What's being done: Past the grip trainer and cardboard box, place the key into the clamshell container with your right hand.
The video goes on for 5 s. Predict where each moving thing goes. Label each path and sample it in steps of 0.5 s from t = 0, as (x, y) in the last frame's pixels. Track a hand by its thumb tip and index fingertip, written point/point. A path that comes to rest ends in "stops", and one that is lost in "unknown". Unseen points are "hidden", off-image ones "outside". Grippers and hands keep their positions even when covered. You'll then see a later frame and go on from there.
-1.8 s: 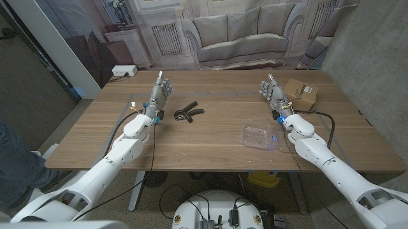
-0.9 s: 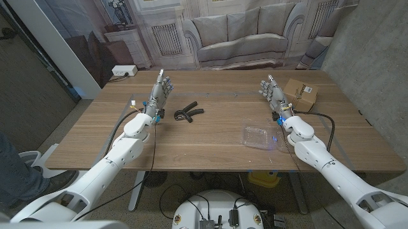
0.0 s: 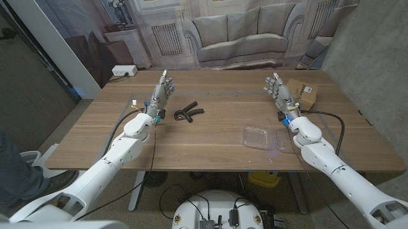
left robot hand: (166, 71)/(171, 78) (165, 71)/(171, 78) (166, 70)/(171, 77) (166, 70)/(171, 77) (166, 70)/(171, 76) (169, 69)/(174, 76) (170, 69)/(175, 75) stops
right robot hand: (275, 73)/(267, 78) (279, 74)/(270, 78) (281, 75)/(273, 78) (283, 75)/(275, 79) (286, 76)/(277, 79) (288, 76)/(281, 77) (290, 76)/(285, 77) (290, 77)/(288, 79) (293, 78)/(293, 80) (298, 79)/(299, 81) (303, 81)/(304, 81)

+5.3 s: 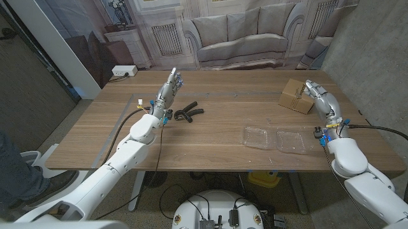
right robot hand: (306, 83)/(307, 81) (308, 84)/(311, 82) (309, 84)/(312, 82) (307, 84)/(312, 81) (305, 85)/(312, 81) (303, 86)/(312, 81) (300, 88)/(310, 80) (298, 92)/(309, 79) (297, 94)/(308, 79) stops

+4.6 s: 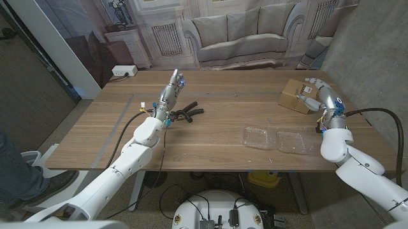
right robot hand: (296, 95)/(305, 80) (297, 96)/(305, 80) (297, 96)/(304, 81) (298, 96)/(303, 82) (299, 97)/(303, 83) (298, 97)/(302, 83) (297, 95)/(301, 82) (297, 95)/(300, 83) (297, 96)/(300, 85) (296, 99)/(300, 87) (296, 100)/(299, 89)

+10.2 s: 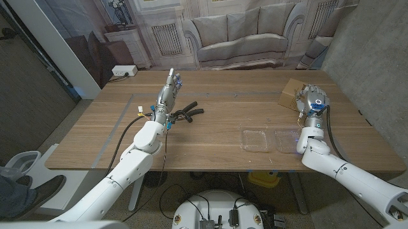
right robot hand: (297, 99)/(296, 95) (296, 99)/(296, 94) (296, 99)/(296, 94) (297, 100)/(297, 94) (297, 99)/(298, 94) (296, 96)/(296, 92) (296, 93)/(296, 89) (297, 91)/(297, 86) stops

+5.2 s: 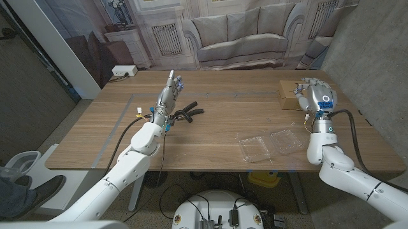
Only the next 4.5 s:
small key: (296, 90) (295, 92) (295, 95) (296, 98) (295, 103) (294, 108) (293, 112) (291, 117) (288, 121) (286, 125)
right robot hand: (296, 91)/(298, 87) (295, 93)/(297, 88) (295, 96)/(298, 92) (296, 99)/(298, 95) (295, 104)/(297, 100) (295, 109)/(296, 105) (294, 113)/(295, 110) (293, 118)/(293, 114) (289, 122)/(289, 119) (287, 126)/(287, 123)

